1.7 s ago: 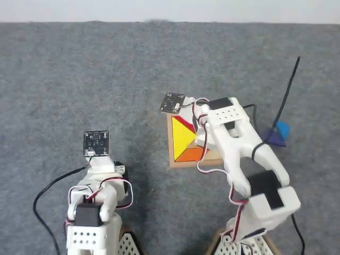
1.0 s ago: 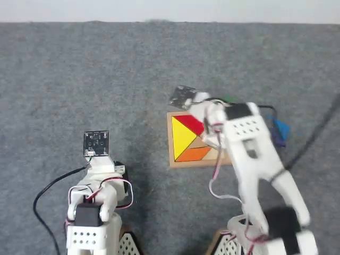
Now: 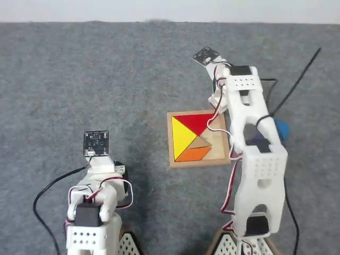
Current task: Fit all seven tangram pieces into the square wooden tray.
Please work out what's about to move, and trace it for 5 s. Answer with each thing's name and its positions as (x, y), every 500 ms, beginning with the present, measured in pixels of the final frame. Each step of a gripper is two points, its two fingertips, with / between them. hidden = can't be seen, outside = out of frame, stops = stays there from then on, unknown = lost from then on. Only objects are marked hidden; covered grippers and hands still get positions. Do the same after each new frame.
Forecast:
green square piece: hidden hidden hidden (240, 106) hidden hidden hidden hidden hidden (210, 135) (210, 135)
right gripper: (226, 110)/(239, 97) (228, 111)/(241, 98) (231, 111)/(244, 99) (234, 112)/(246, 99) (211, 140)/(223, 127) (208, 140)/(220, 128) (208, 141)/(220, 129) (206, 142)/(217, 130) (209, 142)/(221, 130) (213, 143)/(226, 131) (224, 143)/(237, 132)

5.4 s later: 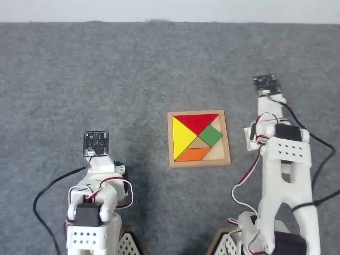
light blue triangle piece: hidden hidden (283, 129) (283, 129) (283, 129) (283, 130) (284, 131) hidden hidden (254, 126) (213, 128)
right gripper: (260, 145)/(277, 139) (269, 136)/(286, 132) (278, 127)/(295, 124) (279, 126)/(296, 122) (279, 127)/(294, 121) (280, 128)/(295, 123) (282, 131)/(294, 126) (283, 131)/(294, 126) (285, 131)/(294, 126) (251, 126)/(259, 119) (215, 131)/(219, 122)

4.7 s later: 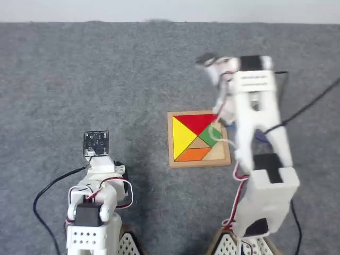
light blue triangle piece: (233, 126) (200, 129) hidden hidden hidden hidden (218, 135) hidden hidden hidden hidden
right gripper: (231, 127)/(237, 119) (204, 134)/(206, 124) (202, 138)/(206, 129) (200, 142)/(207, 134) (204, 141)/(211, 134) (209, 139)/(217, 132) (214, 137)/(222, 131) (215, 137)/(223, 132) (218, 135)/(227, 129) (220, 133)/(229, 127) (225, 131)/(235, 127)

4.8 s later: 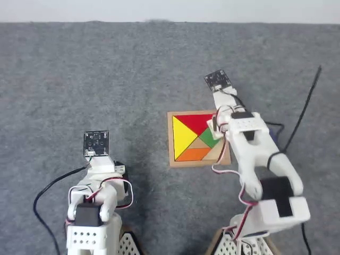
purple triangle piece: (267, 138) (267, 138) (267, 138) (269, 138) (275, 139) (290, 145) (292, 143) (293, 142) (296, 141) (296, 139) (271, 134)
right gripper: (219, 131)/(229, 125) (232, 132)/(245, 129) (246, 133)/(260, 133) (256, 134)/(274, 136) (254, 131)/(276, 135) (268, 132)/(291, 143) (287, 133)/(303, 149) (293, 134)/(300, 145) (296, 135)/(301, 143) (297, 133)/(301, 140) (269, 129)/(276, 133)

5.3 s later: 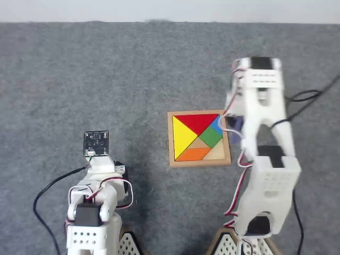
purple triangle piece: (238, 130) (231, 142) (231, 143) (230, 143) (228, 143) (231, 144) (236, 145) stops
right gripper: (234, 125)/(242, 128) (226, 135)/(235, 137) (226, 137)/(235, 139) (226, 136)/(235, 138) (225, 135)/(234, 137) (222, 135)/(235, 137) (221, 135)/(238, 136) (224, 134)/(240, 136) (234, 135)/(249, 142) (233, 133)/(248, 141) (231, 139)/(246, 144)

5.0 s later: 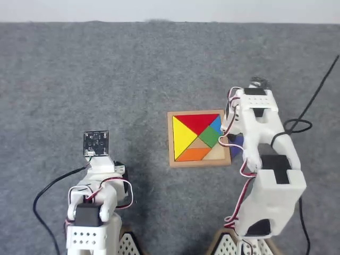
purple triangle piece: (237, 145) (235, 144) (232, 141) (225, 142) (220, 143) (216, 143) (212, 142) stops
right gripper: (231, 139)/(246, 144) (227, 139)/(242, 143) (227, 138)/(237, 141) (220, 142)/(229, 144) (215, 144)/(224, 145) (211, 142)/(223, 142) (225, 136)/(239, 137) (223, 134)/(235, 133) (221, 144)/(231, 142) (231, 157)/(240, 155) (210, 146)/(220, 142)

